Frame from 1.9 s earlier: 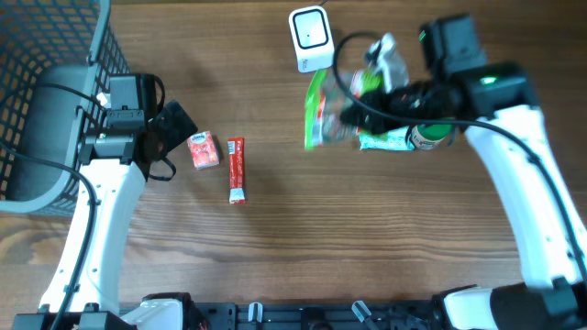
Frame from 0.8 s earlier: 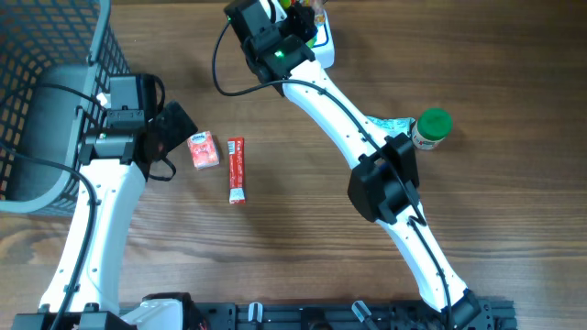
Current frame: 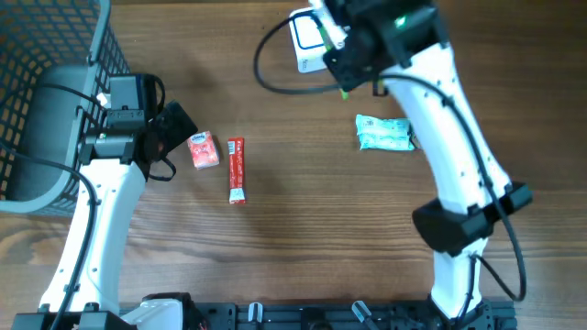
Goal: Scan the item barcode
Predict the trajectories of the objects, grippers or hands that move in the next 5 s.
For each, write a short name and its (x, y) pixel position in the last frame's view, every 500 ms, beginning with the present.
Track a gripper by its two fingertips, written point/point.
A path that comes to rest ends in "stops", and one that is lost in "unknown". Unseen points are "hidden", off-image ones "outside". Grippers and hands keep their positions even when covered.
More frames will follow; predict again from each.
green snack bag: (341, 53) (388, 160) (393, 154) stops
red stick sachet: (237, 171) (237, 171) (237, 171) (237, 171) hidden hidden (291, 146) (300, 136) (310, 132) (320, 129) (312, 165)
robot's right gripper: (352, 63)/(354, 62) (384, 163)/(401, 154) (312, 114)/(336, 106) (233, 177)/(245, 176) (274, 169)/(275, 169) (303, 150)/(320, 142) (297, 166)/(313, 157) (319, 155)/(334, 147) (321, 150)/(337, 139) (329, 148)/(330, 147) (337, 215)/(337, 213)

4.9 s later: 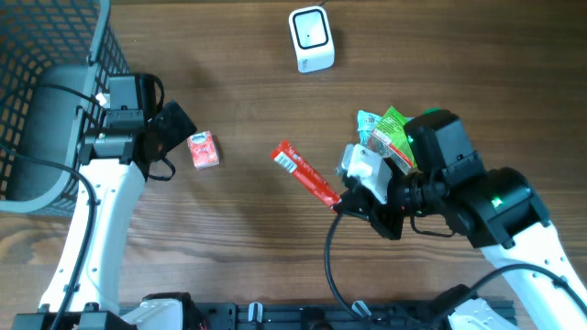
red stick sachet: (307, 175) (331, 124) (334, 39) hidden hidden hidden (353, 148) stops
small red tissue pack: (203, 150) (203, 150) (203, 150) (203, 150) (203, 150) (203, 150) (203, 150) (203, 150) (226, 155) (254, 160) (254, 160)
robot's left gripper: (141, 150)/(180, 122) (141, 149)/(180, 122) (141, 149)/(180, 122) (141, 149)/(180, 122) (141, 149)/(180, 122) (141, 150)/(180, 122) (140, 148)/(180, 121) (183, 151)/(196, 141) (199, 161)/(208, 155) (240, 147)/(261, 139) (161, 154)/(200, 129)
robot's right gripper: (337, 207)/(337, 205) (347, 151)/(348, 150) (350, 74)/(351, 72) (331, 34)/(330, 32) (336, 46)/(336, 44) (359, 127)/(360, 126) (346, 151)/(368, 139) (312, 135)/(337, 120) (301, 134)/(325, 124) (279, 135)/(313, 126) (260, 153)/(275, 151)

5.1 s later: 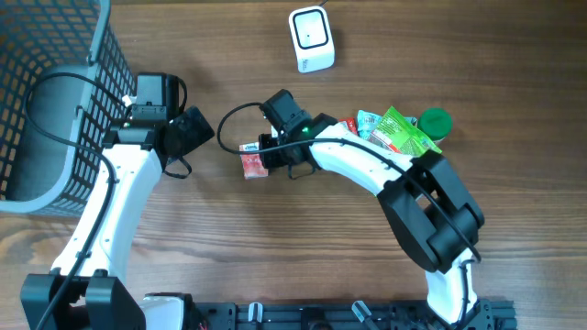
red stick sachet: (353, 148) (353, 148) (353, 148) hidden (353, 148) (353, 148) (353, 148) (346, 148) (338, 148) stops
small red tissue pack: (254, 160) (254, 160) (296, 135) (347, 142) (360, 120) hidden hidden hidden (360, 147) (353, 136) (353, 136)
robot's right gripper: (261, 156)/(274, 155) (257, 160)/(267, 158) (313, 136)/(313, 136) (367, 138)/(367, 138) (366, 118)/(367, 118) (359, 29)/(359, 29) (325, 25)/(325, 24) (342, 37)/(343, 37) (355, 141)/(384, 133) (324, 90)/(367, 82) (368, 2)/outside

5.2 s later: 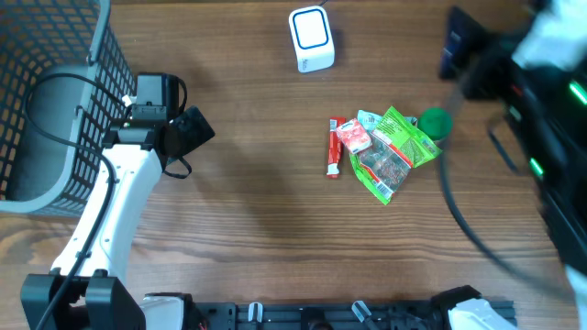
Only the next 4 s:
robot's left gripper: (161, 154)/(200, 129) (161, 154)/(200, 129) (161, 154)/(200, 129) (161, 154)/(200, 129) (80, 190)/(125, 162) (92, 200)/(132, 184) (145, 177)/(178, 164) (145, 177)/(194, 173) (145, 177)/(194, 173)
robot's right gripper: (453, 15)/(530, 17) (480, 151)/(537, 151) (412, 172)/(459, 165) stops

